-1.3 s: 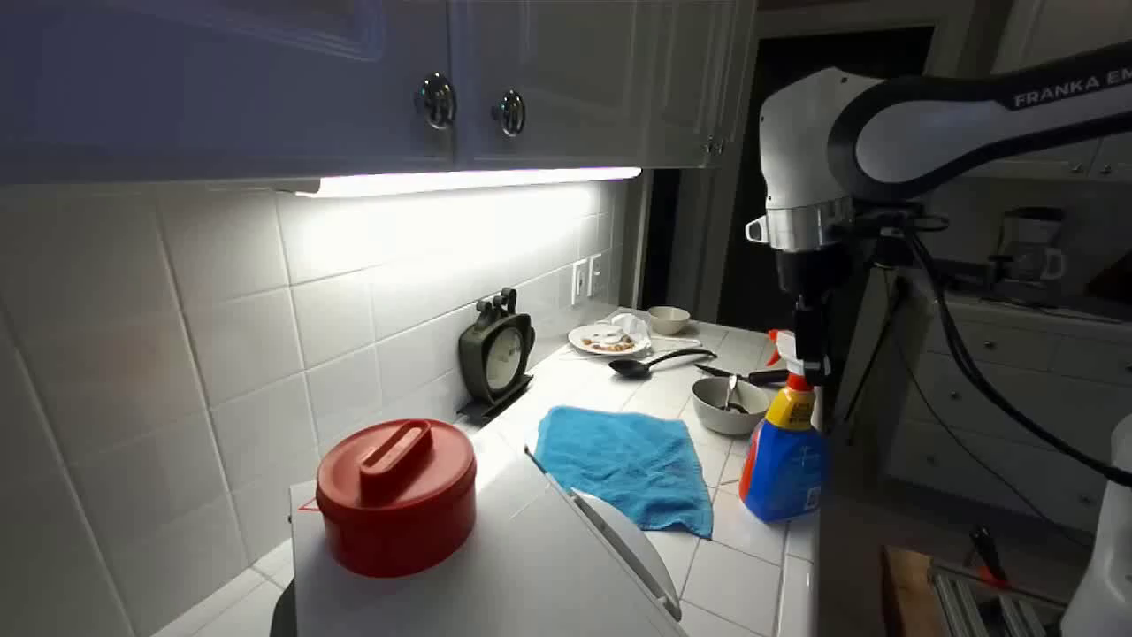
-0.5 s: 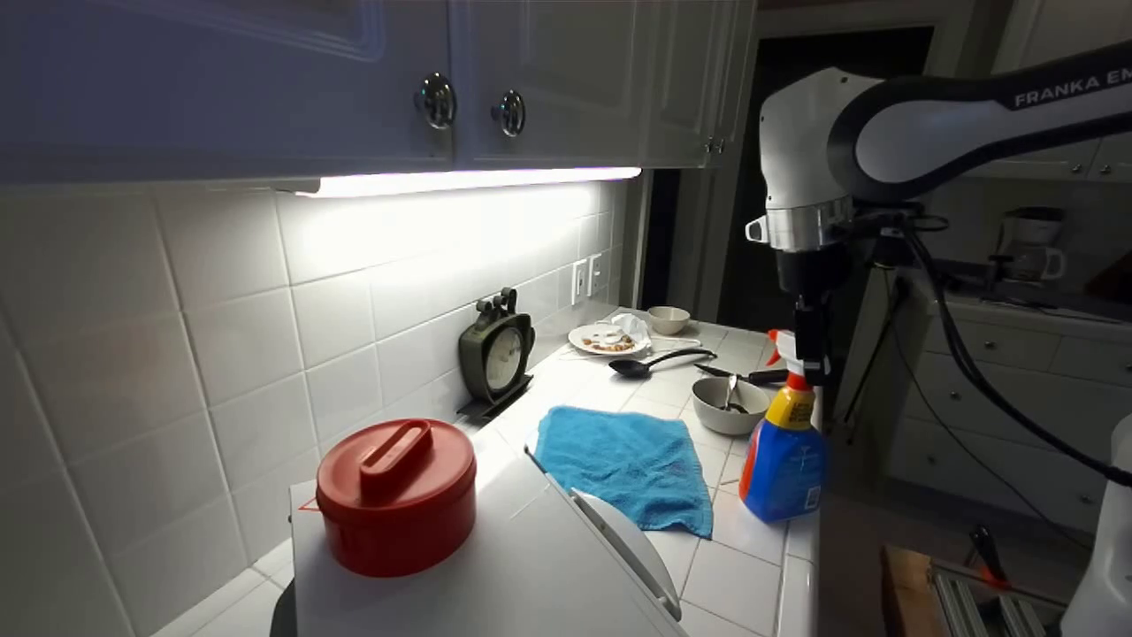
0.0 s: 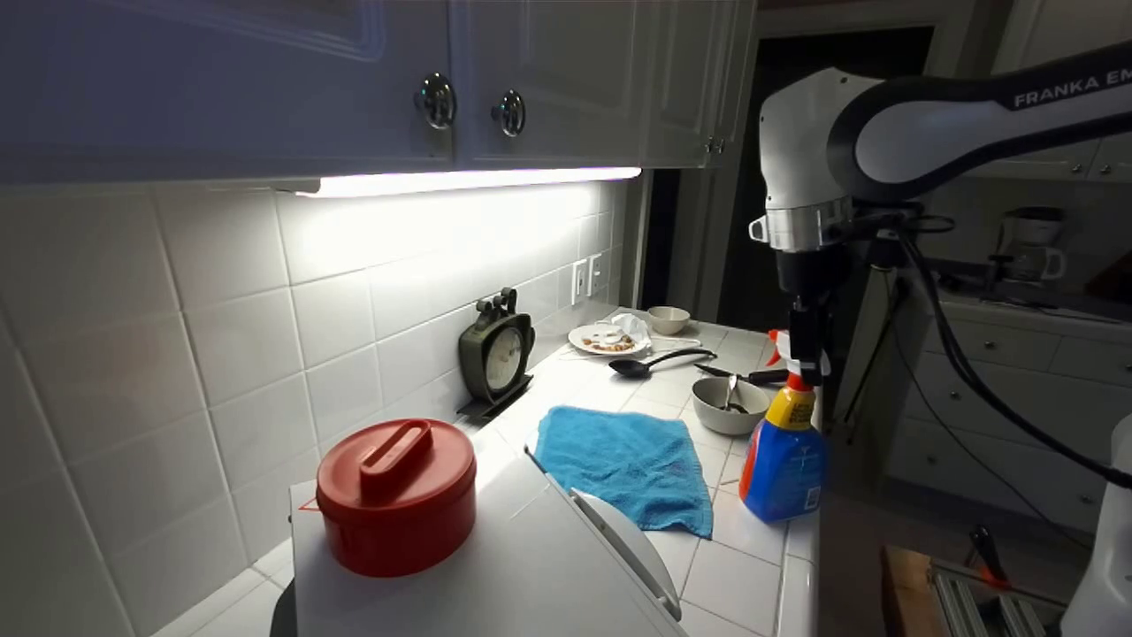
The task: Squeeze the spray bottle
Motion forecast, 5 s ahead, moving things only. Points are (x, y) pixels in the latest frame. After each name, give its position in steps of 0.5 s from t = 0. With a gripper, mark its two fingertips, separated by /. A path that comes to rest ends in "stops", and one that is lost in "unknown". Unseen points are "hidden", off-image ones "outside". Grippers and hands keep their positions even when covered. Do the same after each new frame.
gripper: (826, 352)/(811, 381) (821, 343)/(800, 373) (805, 358)/(781, 383) (795, 369)/(781, 381) (811, 369)/(795, 380) (823, 349)/(804, 358) (795, 319)/(774, 324) (803, 310)/(764, 322) (821, 310)/(782, 333) (796, 335)/(759, 358) (792, 349)/(768, 365)

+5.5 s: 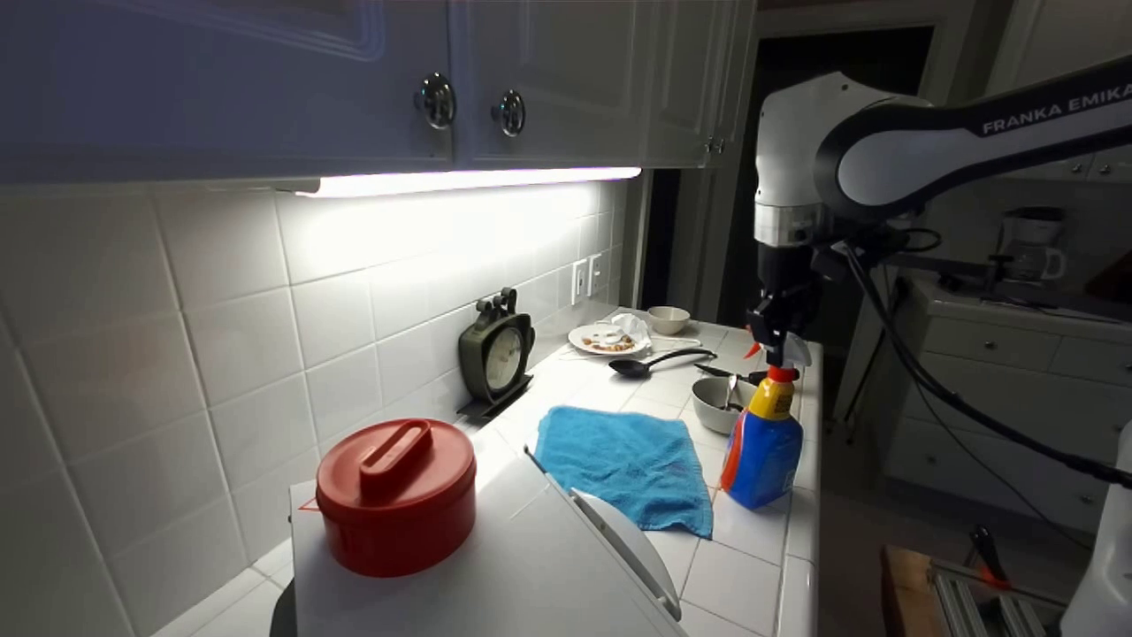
blue spray bottle: (766, 437) (758, 427) (736, 424) (709, 433) (709, 444) stops
gripper: (790, 352)/(775, 362) (785, 342)/(769, 351) (763, 339)/(743, 346) (736, 345)/(714, 351) (735, 339)/(704, 349) (750, 307)/(692, 322) (752, 304)/(695, 319) (743, 297)/(692, 310) (743, 310)/(694, 315) (755, 323)/(703, 317) (777, 334)/(719, 319)

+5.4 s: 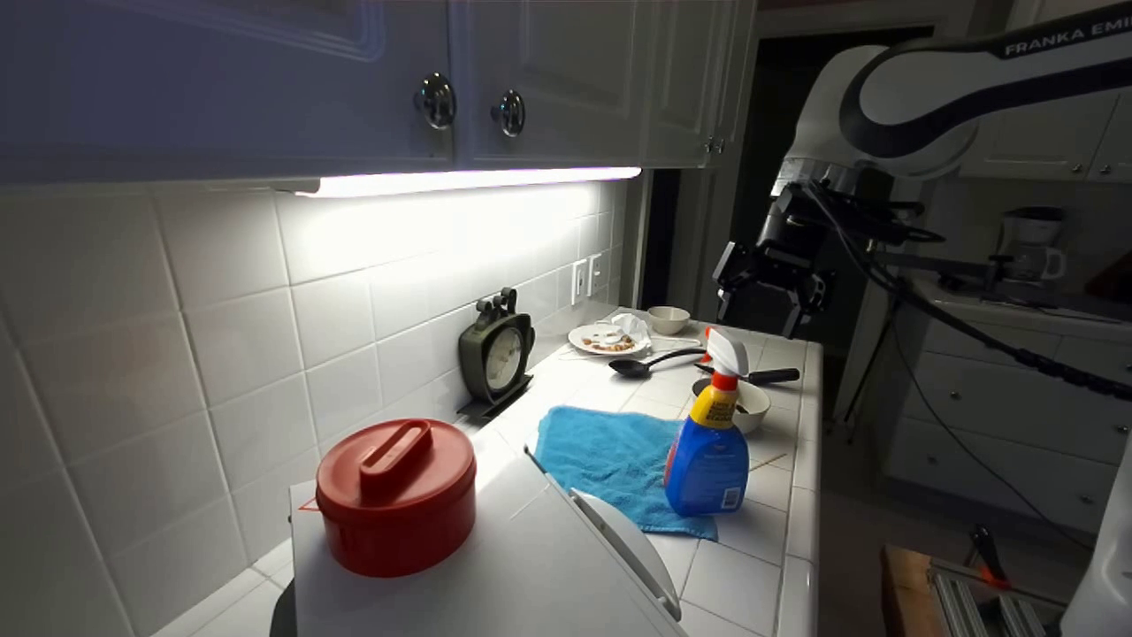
gripper: (785, 336)/(726, 320) (777, 328)/(719, 308) (768, 339)/(712, 312) (765, 349)/(711, 318) (752, 363)/(705, 327) (748, 375)/(702, 335) (751, 378)/(707, 339) (753, 385)/(710, 346) (744, 383)/(704, 343) (747, 390)/(706, 351) (749, 390)/(708, 352)

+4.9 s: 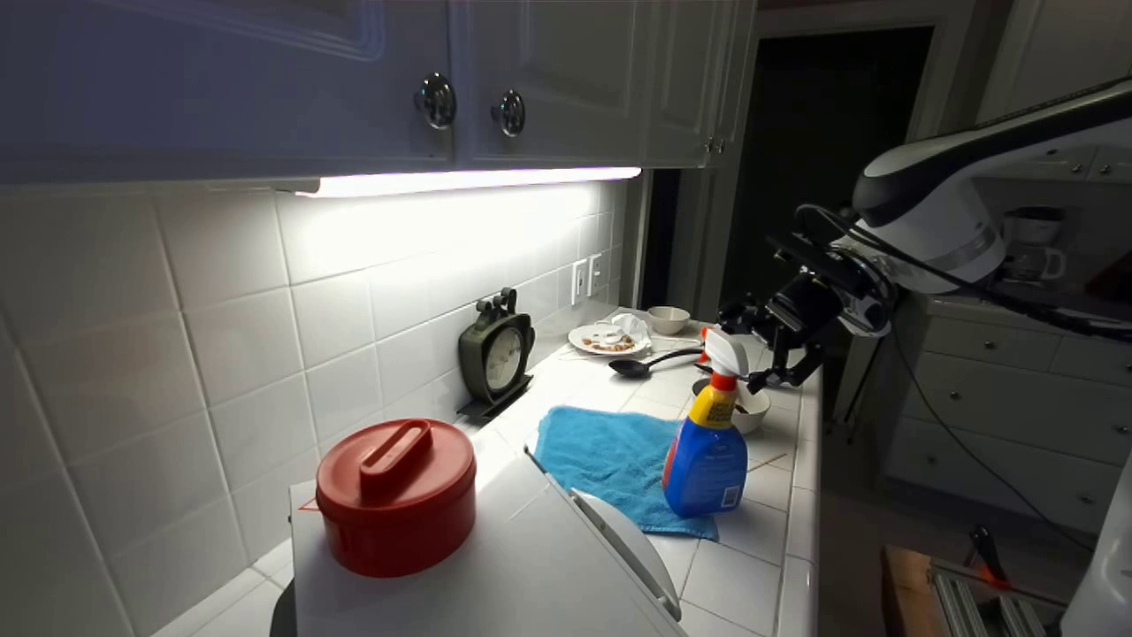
gripper: (749, 391)/(708, 352) (749, 396)/(709, 358) (747, 401)/(706, 361) (743, 396)/(703, 356) (737, 394)/(704, 361) (739, 391)/(709, 361) (735, 385)/(712, 362) (744, 389)/(709, 356) (753, 392)/(711, 354) (774, 391)/(725, 357) (798, 371)/(743, 342)

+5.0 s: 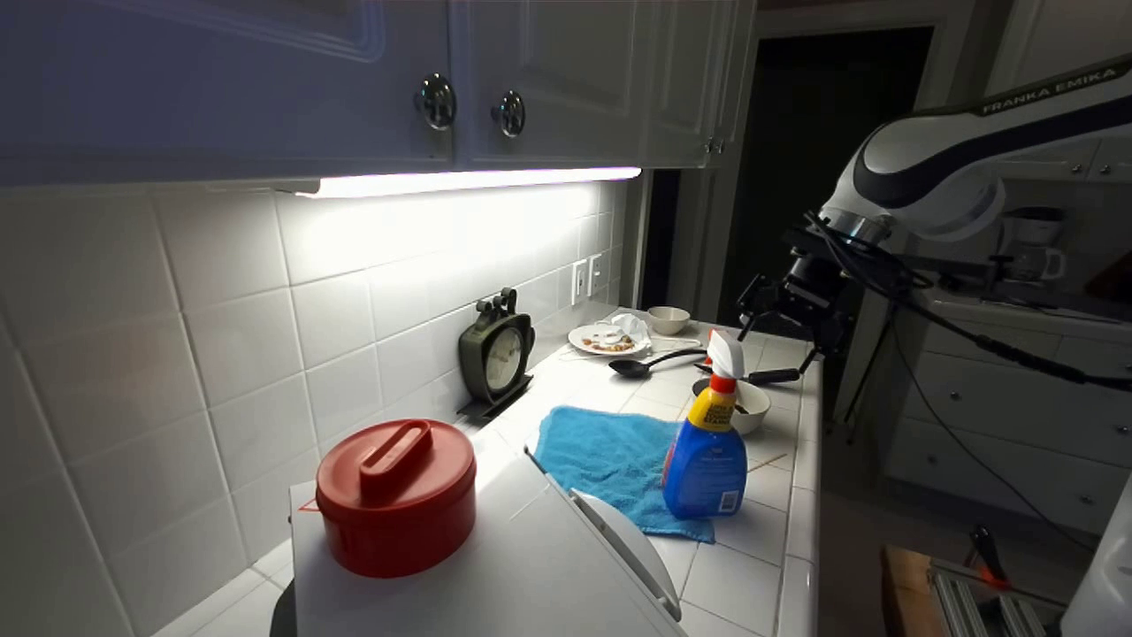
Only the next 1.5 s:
gripper: (798, 371)/(743, 342) (820, 351)/(761, 331) (829, 322)/(779, 314) (802, 304)/(768, 305)

